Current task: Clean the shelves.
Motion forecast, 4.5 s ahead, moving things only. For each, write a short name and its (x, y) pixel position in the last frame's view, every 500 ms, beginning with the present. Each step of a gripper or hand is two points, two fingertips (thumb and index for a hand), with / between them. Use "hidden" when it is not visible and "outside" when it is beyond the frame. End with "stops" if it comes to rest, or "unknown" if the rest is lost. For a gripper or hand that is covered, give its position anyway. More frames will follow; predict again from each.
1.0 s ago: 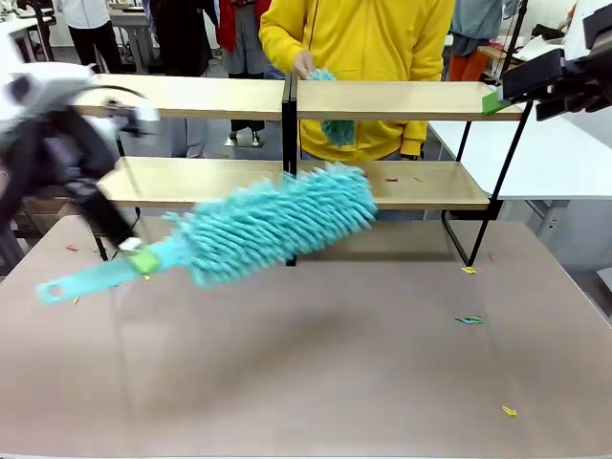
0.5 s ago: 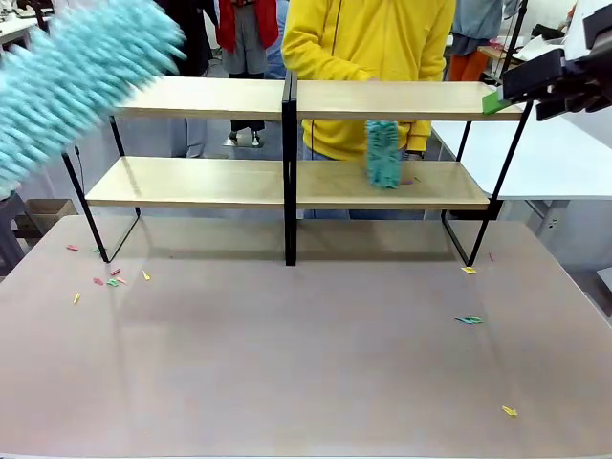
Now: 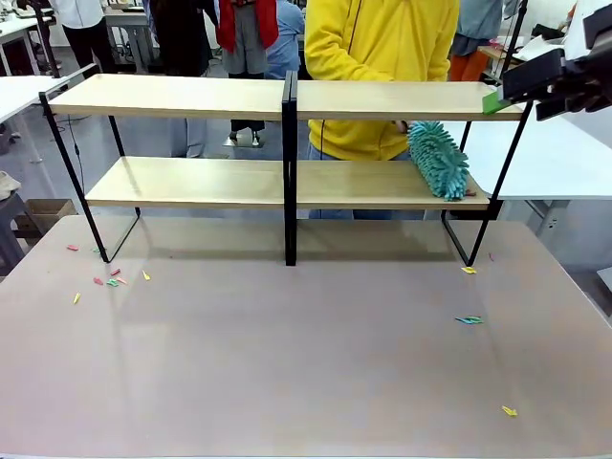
teal microfiber duster: hidden hidden hidden (11, 19) (88, 310) (106, 313) (125, 316) (139, 321) (146, 330) (151, 337)
darker teal microfiber duster: (434, 155) (469, 159) (393, 182) (318, 205) (274, 207) (275, 207) (275, 207) (280, 208) (291, 208) (299, 208)
small dark pink clip: (470, 193) (514, 236) (516, 256) (518, 276) stops
human hand on the left: (409, 122)/(403, 132) (427, 127)/(419, 135) (360, 158)/(352, 165) (294, 188)/(286, 196) outside outside outside outside outside outside
human hand on the right: outside outside outside outside (383, 204)/(387, 214) (381, 203)/(383, 214) (378, 203)/(379, 213) (380, 203)/(381, 213) (390, 203)/(391, 213) (398, 203)/(400, 212)
robot's left gripper: outside outside outside outside outside outside (8, 327)/(12, 329) (53, 327)/(62, 326) (74, 289)/(79, 284) (75, 227)/(98, 247)
robot's right gripper: (536, 115)/(486, 105) (536, 115)/(486, 105) (536, 115)/(486, 105) (536, 115)/(486, 105) (502, 196)/(481, 161) (518, 266)/(505, 216) (524, 256)/(511, 204) (525, 257)/(512, 206) (524, 257)/(512, 205) (522, 240)/(514, 183)

